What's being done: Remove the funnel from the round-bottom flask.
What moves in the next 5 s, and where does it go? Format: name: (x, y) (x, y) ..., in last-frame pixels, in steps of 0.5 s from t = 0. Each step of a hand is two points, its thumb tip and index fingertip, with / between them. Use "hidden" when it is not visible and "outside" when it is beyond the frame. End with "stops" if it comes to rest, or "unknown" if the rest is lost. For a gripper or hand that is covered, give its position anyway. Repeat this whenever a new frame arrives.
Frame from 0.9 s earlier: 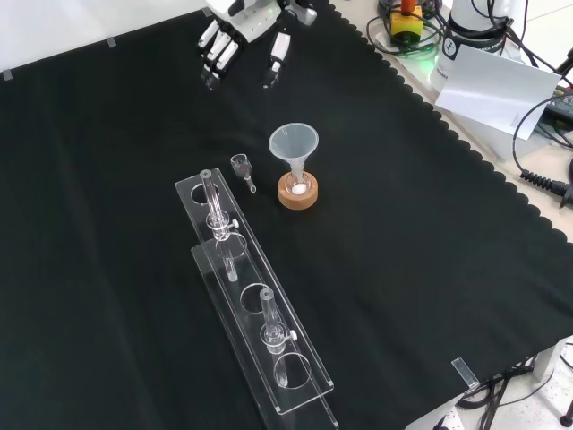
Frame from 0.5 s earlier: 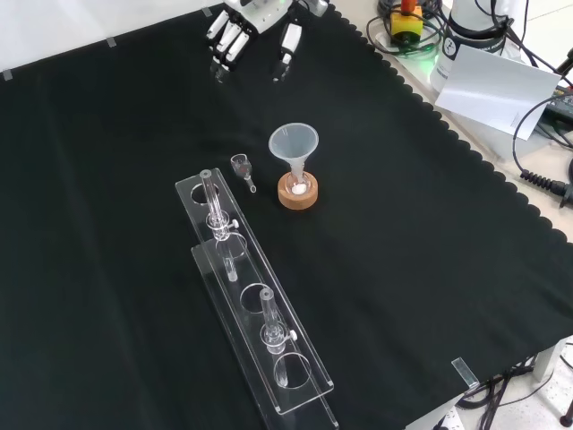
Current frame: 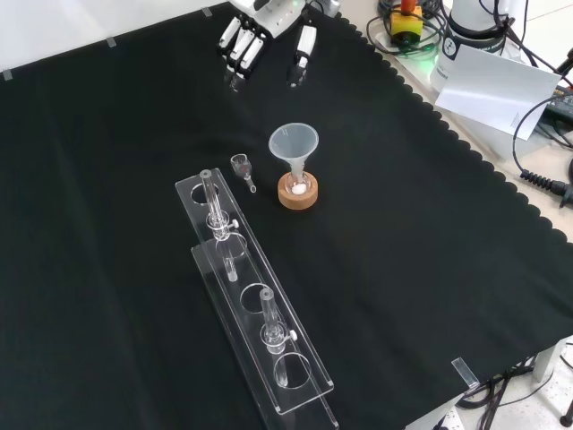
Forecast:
white five-fingered robot hand: (293, 85)/(235, 90) (311, 100)/(239, 109) (318, 113)/(245, 126) (324, 126)/(252, 142) (326, 134)/(257, 151) (329, 137)/(261, 155) (329, 141)/(261, 158) (329, 145)/(262, 163) (329, 149)/(263, 166) (328, 151)/(264, 167) (328, 146)/(265, 162)

